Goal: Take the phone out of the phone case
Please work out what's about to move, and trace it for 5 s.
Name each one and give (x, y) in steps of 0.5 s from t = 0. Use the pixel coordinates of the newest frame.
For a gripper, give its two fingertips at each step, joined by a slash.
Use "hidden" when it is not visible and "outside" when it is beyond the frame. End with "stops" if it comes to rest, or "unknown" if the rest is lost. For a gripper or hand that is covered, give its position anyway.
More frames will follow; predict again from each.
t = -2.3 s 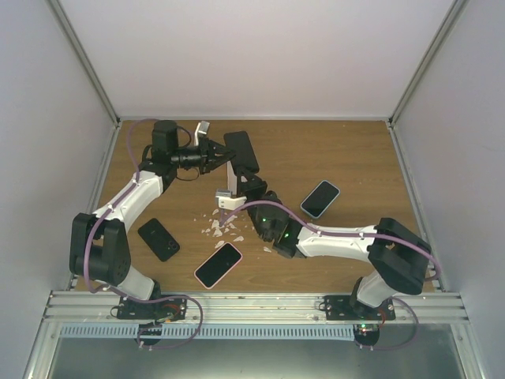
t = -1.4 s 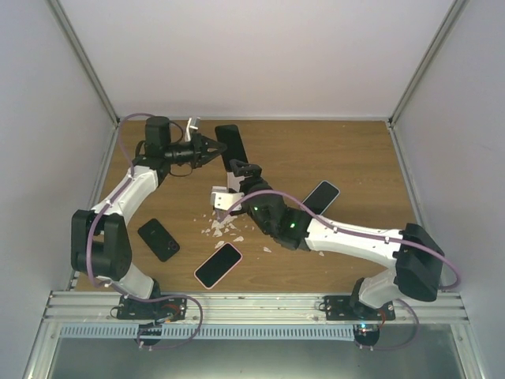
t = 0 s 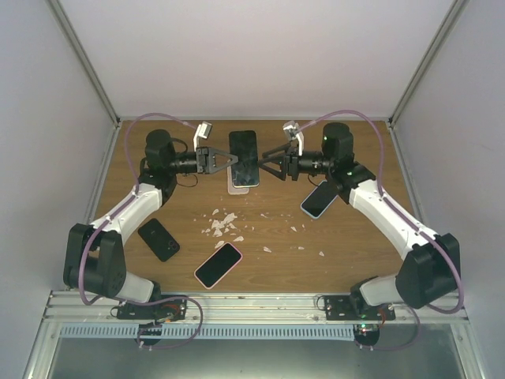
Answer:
black phone: (244, 159) (246, 159) (246, 159) (254, 154) (263, 159) (263, 168) (261, 170) (261, 172) (260, 173) stops
robot's left gripper: (237, 159)/(237, 159) (239, 160)/(239, 160) (239, 159)/(240, 159) (234, 152)/(239, 150) (229, 153)/(236, 149) (228, 153)/(235, 148) (227, 152)/(234, 148) (227, 152)/(233, 146) (227, 153)/(233, 148) (226, 153)/(233, 148) (221, 151)/(229, 148)
robot's right gripper: (259, 163)/(263, 156) (255, 163)/(257, 160) (254, 163)/(255, 162) (261, 158)/(262, 158) (271, 161)/(272, 161) (269, 169)/(270, 169) (267, 171)/(268, 172) (266, 172)/(268, 173) (264, 175)/(267, 177) (260, 170)/(269, 174) (268, 159)/(284, 161)

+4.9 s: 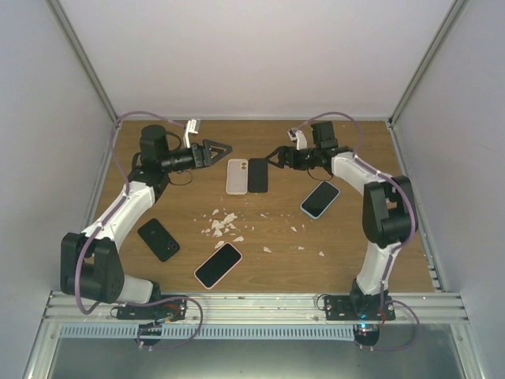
light blue phone case: (320, 199) (320, 199) (320, 199) (320, 199) (320, 199) (313, 198) (307, 197) (306, 197) (306, 197) (306, 197) (306, 187)
purple-edged phone with black screen: (320, 199) (320, 199) (320, 199) (320, 199) (320, 199) (313, 198) (307, 197) (306, 197) (306, 197) (306, 197) (306, 187)
robot's left gripper: (222, 152)/(230, 148) (210, 152)/(219, 147) (208, 151)/(219, 147) (208, 151)/(218, 147) (208, 152)/(218, 146) (208, 152)/(218, 147) (208, 153)/(218, 147) (208, 153)/(218, 147) (208, 153)/(218, 147) (208, 155)/(218, 149) (209, 158)/(221, 155)
robot's right gripper: (266, 160)/(282, 162) (299, 158)/(320, 157) (330, 183)/(351, 194) (326, 190)/(346, 204) (322, 187)/(341, 201) (305, 182)/(326, 190) (295, 192)/(317, 188) (294, 200)/(316, 190) (298, 202)/(320, 191) (299, 205)/(317, 195) (303, 202)/(319, 189)

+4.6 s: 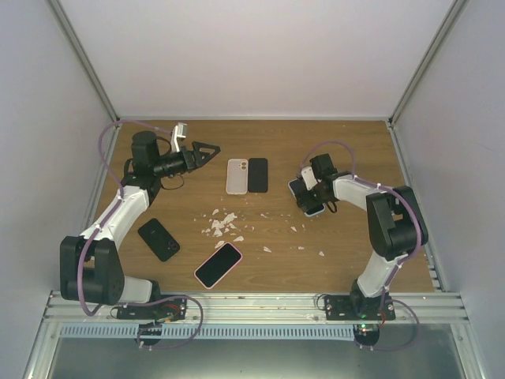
light blue phone case: (306, 197) (306, 185) (299, 195) (291, 211) (287, 223) (283, 221) (276, 196) (267, 160) (263, 147) (261, 138) (264, 139)
purple-edged phone with black screen: (306, 197) (306, 185) (299, 195) (291, 211) (287, 223) (283, 221) (276, 196) (267, 160) (263, 147) (261, 138) (264, 139)
robot's left gripper: (208, 155)/(218, 149) (210, 159)/(222, 157) (231, 172)/(242, 178) (263, 198)/(268, 208) (276, 216)/(278, 223) (278, 220)/(278, 221) (264, 195)/(265, 196) (251, 157)/(251, 158) (247, 149)/(248, 150) stops
robot's right gripper: (299, 205)/(317, 196) (303, 200)/(318, 185) (304, 204)/(308, 179) (305, 221)/(296, 197) (302, 227)/(288, 206) (301, 229)/(288, 208) (290, 212)/(285, 179) (284, 171)/(300, 137) (288, 148)/(299, 132) (283, 140)/(287, 138) (270, 132)/(271, 132)

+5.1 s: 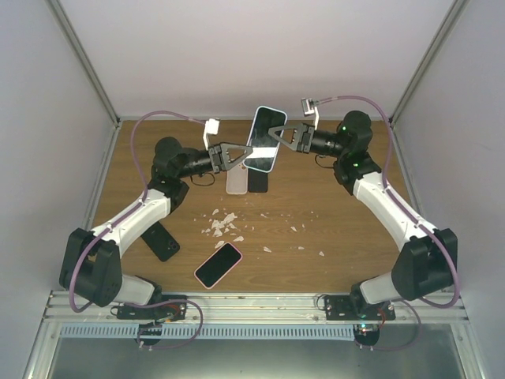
light blue phone case: (264, 139) (268, 141) (273, 145) (278, 147) (280, 147) (281, 147) (283, 147) (281, 148) (277, 151) (273, 157) (270, 164)
purple-edged phone with black screen: (264, 139) (268, 141) (273, 145) (278, 147) (280, 147) (281, 147) (283, 147) (281, 149) (277, 152) (273, 158) (270, 165)
robot's left gripper: (252, 149)/(252, 149) (253, 151)/(254, 152) (252, 154)/(254, 161) (254, 163)/(255, 171) (256, 165)/(257, 171) (256, 164)/(257, 168) (256, 163)/(258, 167) (256, 165)/(258, 169) (255, 166)/(257, 170) (252, 164)/(256, 171) (251, 167)/(255, 174)
robot's right gripper: (269, 131)/(270, 132) (271, 132)/(271, 132) (277, 138)/(277, 137) (282, 139)/(282, 138) (282, 138)/(282, 137) (285, 138)/(285, 137) (287, 139)/(286, 138) (284, 142)/(283, 141) (278, 146)/(278, 145) (274, 152)/(274, 150) (270, 159)/(269, 158)

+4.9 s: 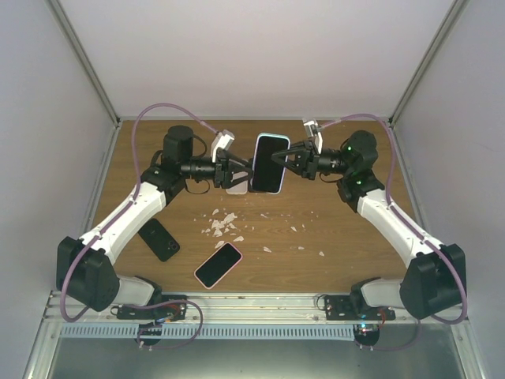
light blue phone case: (271, 163) (268, 170) (266, 171) (263, 171) (257, 167) (250, 161) (245, 159) (241, 163) stops
purple-edged phone with black screen: (270, 164) (268, 171) (266, 172) (263, 172) (257, 168) (250, 162) (245, 159) (241, 163) stops
robot's left gripper: (251, 166)/(255, 173) (253, 170)/(255, 178) (255, 169)/(257, 176) (259, 173)/(259, 175) (257, 169)/(258, 170) (249, 164)/(249, 164) (239, 164)/(239, 162) stops
robot's right gripper: (271, 158)/(270, 156) (268, 165)/(267, 163) (266, 165)/(266, 164) (261, 166)/(261, 165) (262, 161)/(261, 159) (272, 148)/(273, 144) (255, 165)/(267, 145) (241, 187)/(251, 164) (238, 184)/(246, 164) (239, 181)/(247, 164) (240, 176)/(247, 161)

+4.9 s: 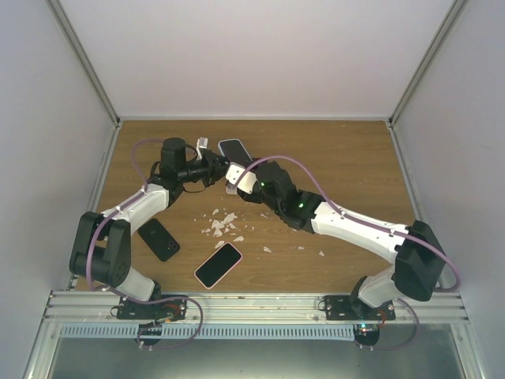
light blue phone case: (239, 160) (236, 161) (237, 162) (234, 166) (234, 168) (236, 161) (220, 164) (210, 168) (210, 173) (213, 174) (215, 175)
purple-edged phone with black screen: (239, 160) (236, 161) (237, 161) (238, 161) (246, 143) (257, 139) (265, 137) (267, 136) (266, 139) stops
robot's left gripper: (235, 164)/(236, 162) (234, 165)/(234, 163) (233, 166)/(234, 164) (233, 169)/(234, 167) (230, 173)/(231, 171) (231, 164)/(233, 163) (214, 162)/(215, 161) (203, 170)/(205, 170) (206, 176)/(208, 176) (209, 178)/(211, 177) (207, 177)/(216, 174)
robot's right gripper: (239, 177)/(247, 161) (241, 173)/(246, 162) (243, 169)/(243, 167) (245, 168)/(245, 166) (252, 149)/(253, 147) (262, 146)/(263, 145) (275, 142)/(277, 141) (276, 144)/(278, 143) (274, 149)/(276, 147) stops

